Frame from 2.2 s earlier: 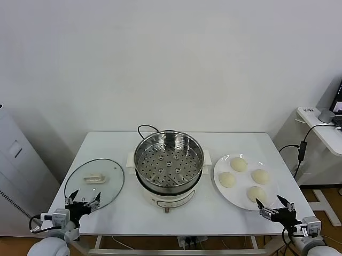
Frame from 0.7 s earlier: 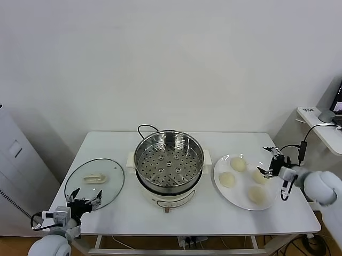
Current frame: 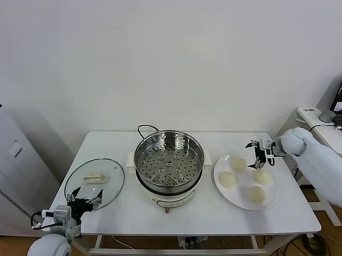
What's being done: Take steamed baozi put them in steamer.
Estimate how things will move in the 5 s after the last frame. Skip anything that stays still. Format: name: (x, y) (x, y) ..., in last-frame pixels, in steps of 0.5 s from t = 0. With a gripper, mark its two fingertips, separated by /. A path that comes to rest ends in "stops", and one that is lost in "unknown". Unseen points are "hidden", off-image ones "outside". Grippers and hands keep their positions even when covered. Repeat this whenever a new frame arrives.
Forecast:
white baozi: (239, 164) (239, 164) (239, 164) (235, 153) (230, 136) (194, 119) (171, 133) (170, 144) (168, 150) stops
robot's right gripper: (245, 148)/(247, 166) (241, 151)/(244, 168) (238, 156)/(240, 169) (238, 156)/(240, 165) (220, 123)/(224, 133) (179, 119)/(188, 126) (164, 135)/(175, 138) (163, 145)/(174, 147) (162, 148)/(174, 150) (162, 140)/(180, 144) (187, 134)/(206, 144)

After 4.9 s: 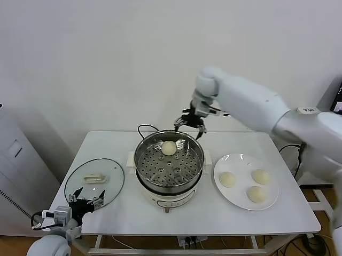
white baozi: (227, 179) (227, 179) (227, 179) (227, 179) (227, 179) (228, 171) (212, 155) (184, 139) (158, 152) (153, 160) (153, 161)
robot's right gripper: (181, 134)/(200, 142) (214, 142)/(227, 158) (224, 161)/(231, 178) (226, 168)/(231, 185) (226, 173)/(228, 184) (228, 167)/(231, 177) (216, 142)/(219, 152) (180, 138)/(180, 148) (159, 151)/(158, 161) (155, 157)/(154, 167) (157, 153)/(156, 170)

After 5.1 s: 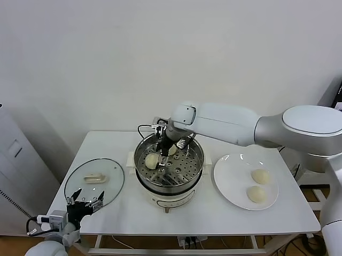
white baozi: (256, 194) (256, 194) (256, 194) (256, 194) (256, 194) (256, 194) (256, 194) (249, 176) (225, 170) (197, 168) (169, 167)
robot's right gripper: (160, 151)/(158, 168) (199, 140)/(202, 157) (240, 151)/(246, 169) (252, 167)/(261, 186) (253, 178)/(261, 196) (252, 185)/(260, 201) (252, 189)/(257, 200) (245, 171)/(251, 182) (205, 138)/(213, 147) (167, 147)/(179, 152) (160, 168)/(173, 169)

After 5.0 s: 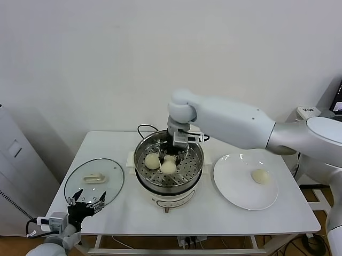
white baozi: (169, 167) (167, 173) (166, 178) stops
white baozi: (261, 177) (261, 177) (261, 177) (261, 177) (261, 177) (261, 177) (261, 177) (258, 171) (250, 158) (242, 145) (208, 143)
robot's right gripper: (160, 168)/(173, 169) (157, 181)/(172, 181) (161, 160)/(182, 162) (211, 131)/(227, 144) (250, 144)/(262, 160) (258, 158)/(267, 174) (257, 166)/(266, 182) (259, 171)/(264, 181) (259, 162)/(264, 172) (237, 140)/(240, 150) (203, 137)/(204, 147)

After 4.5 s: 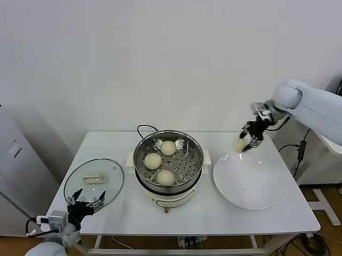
white baozi: (242, 145) (208, 143) (187, 150) (183, 159) (183, 162) stops
robot's left gripper: (83, 189)/(105, 191) (84, 189)/(106, 191) (84, 189)/(105, 191) (83, 189)/(105, 191) (83, 190)/(104, 191) (80, 186)/(102, 187) (79, 183)/(101, 184) (76, 178)/(98, 180) (65, 178)/(87, 185) (70, 174)/(84, 186) (79, 173)/(86, 184)
robot's right gripper: (237, 140)/(240, 150) (203, 137)/(204, 147) (187, 147)/(187, 157) (183, 156)/(184, 166) (183, 150)/(184, 168) (191, 129)/(187, 146) (218, 109)/(205, 121) (245, 119)/(228, 126) (260, 154)/(243, 157) (260, 165)/(242, 167) (256, 170)/(239, 173)

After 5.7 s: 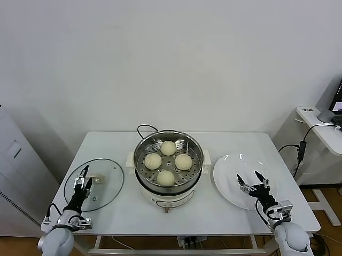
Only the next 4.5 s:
glass lid with cream handle: (94, 185) (93, 184) (91, 182) (84, 170) (88, 154) (113, 152) (139, 152) (156, 153) (163, 155) (168, 158)
robot's left gripper: (88, 166)/(92, 177) (91, 166)/(93, 174) (92, 169)/(92, 170) (83, 157)/(84, 158) (85, 139)/(86, 139) (109, 136)/(109, 137) (138, 133)/(138, 134) (154, 135)/(154, 136) (163, 138)/(163, 139) (167, 141)/(167, 142)
robot's right gripper: (255, 172)/(238, 174) (257, 171)/(240, 174) (258, 171)/(241, 174) (257, 168)/(240, 171) (260, 163)/(242, 166) (262, 162)/(245, 164) (261, 162)/(244, 165) (260, 165)/(243, 167) (260, 166)/(243, 168) (261, 167)/(244, 170)

